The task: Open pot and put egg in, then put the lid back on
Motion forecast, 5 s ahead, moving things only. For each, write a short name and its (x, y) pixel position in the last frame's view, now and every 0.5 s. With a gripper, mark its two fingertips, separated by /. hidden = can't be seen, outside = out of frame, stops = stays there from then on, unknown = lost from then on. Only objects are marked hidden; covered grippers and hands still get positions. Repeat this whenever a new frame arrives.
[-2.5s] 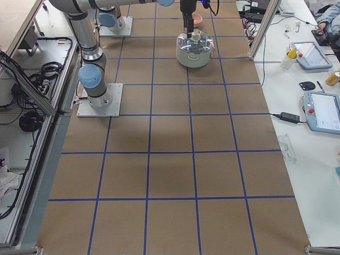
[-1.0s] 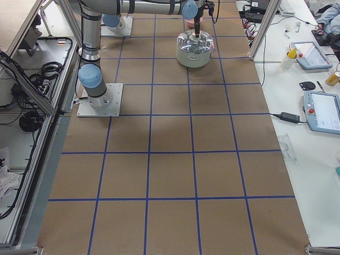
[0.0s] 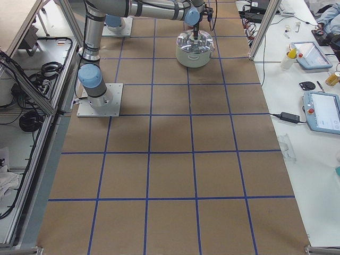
glass pot lid: (195, 41) (198, 45) (202, 49) (205, 54) (205, 62) (204, 62) (203, 63) stops
robot's left gripper: (193, 12)/(198, 16) (193, 15)/(197, 19) (193, 18)/(197, 22) (193, 20)/(197, 24) (193, 21)/(196, 25) (192, 22)/(196, 26) (192, 23)/(196, 27) (192, 23)/(195, 26) (190, 18)/(193, 21) (192, 11)/(196, 14) (194, 20)/(198, 22)
robot's right gripper: (197, 32)/(196, 40) (197, 33)/(197, 38) (201, 29)/(201, 34) (207, 46)/(208, 51) (207, 52)/(208, 58) (205, 54)/(206, 60) stops

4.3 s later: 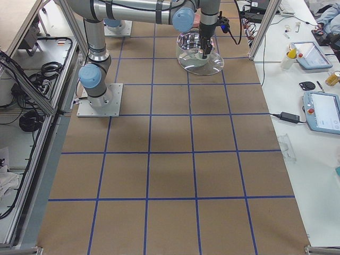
glass pot lid: (201, 62) (201, 62) (201, 62) (201, 61) (200, 58) (199, 56) (198, 50) (198, 37) (197, 37) (196, 39) (195, 40)
robot's left gripper: (192, 12)/(195, 15) (193, 15)/(197, 18) (195, 29)/(199, 32) (194, 41)/(198, 44) (193, 39)/(199, 44) (196, 23)/(200, 30) outside/(198, 6) outside outside outside outside
robot's right gripper: (202, 52)/(205, 58) (202, 53)/(204, 59) (202, 52)/(204, 58) (202, 52)/(204, 58) (202, 53)/(204, 59) (202, 51)/(204, 58) (200, 40)/(201, 46) (200, 27)/(200, 34) (199, 29)/(199, 35) (197, 31)/(197, 37) (197, 32)/(196, 38)

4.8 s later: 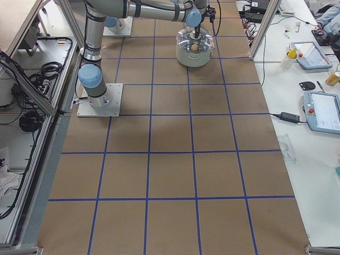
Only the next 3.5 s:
robot's right gripper: (197, 32)/(196, 38) (197, 32)/(196, 38) (196, 31)/(196, 39) (200, 28)/(202, 39) (196, 31)/(199, 42) (193, 33)/(196, 43) (190, 29)/(192, 38) (189, 27)/(191, 37)

